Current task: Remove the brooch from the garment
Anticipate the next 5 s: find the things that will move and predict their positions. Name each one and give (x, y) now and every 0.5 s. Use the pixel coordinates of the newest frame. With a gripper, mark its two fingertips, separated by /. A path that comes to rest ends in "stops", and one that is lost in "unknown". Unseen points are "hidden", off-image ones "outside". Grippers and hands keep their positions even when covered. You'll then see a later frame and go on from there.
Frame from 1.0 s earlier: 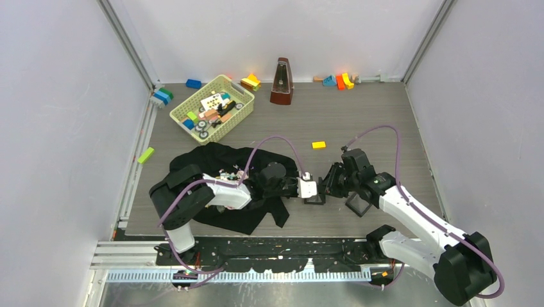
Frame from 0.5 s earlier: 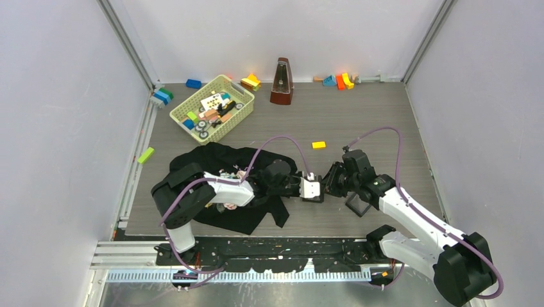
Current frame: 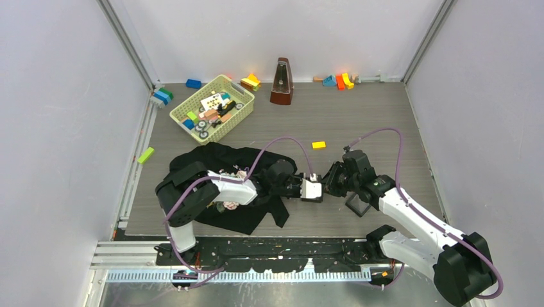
black T-shirt with floral print: (232, 187) (232, 187) (232, 187) (232, 187) (232, 187) (232, 187) (232, 187) (232, 186) (240, 176) (248, 170) (247, 170)
small black square box with blue centre: (314, 193) (315, 192) (328, 183) (337, 175) (351, 166) (353, 165) hidden hidden (353, 165) stops
robot's left gripper: (310, 186)/(310, 188) (311, 179)/(310, 200) (304, 174)/(305, 198) (277, 170)/(290, 195) (250, 170)/(270, 187) (220, 167)/(245, 171) (206, 173)/(231, 171) (206, 177)/(231, 174) (209, 177)/(233, 174) (226, 148)/(247, 151) (239, 143)/(240, 143)
robot's right gripper: (316, 187)/(318, 188) (317, 188)/(319, 189) (328, 178)/(331, 180) (330, 172)/(332, 173) (339, 163)/(350, 166) (338, 153)/(361, 159) (291, 172)/(313, 170) (267, 179)/(284, 177) (302, 147)/(308, 149) (300, 147)/(306, 148) (304, 153)/(305, 153)

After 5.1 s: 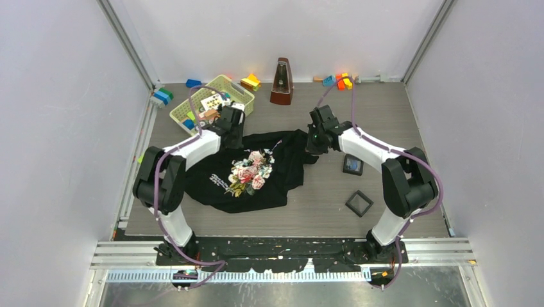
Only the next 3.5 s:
black T-shirt with floral print: (246, 170) (242, 149) (238, 127) (237, 138) (253, 150) stops
robot's left gripper: (237, 143)/(237, 143) (205, 84)/(206, 84) (145, 67)/(146, 66) (203, 57)/(204, 57) (208, 114)/(234, 115) (187, 156)/(213, 155) (183, 160)/(205, 159) (188, 151)/(211, 151)
robot's right gripper: (307, 151)/(307, 152) (314, 115)/(314, 115) (312, 105)/(313, 105) (316, 127)/(317, 128) (336, 126)/(358, 134) (346, 133)/(370, 137) (350, 151)/(374, 154) (360, 146)/(382, 152)

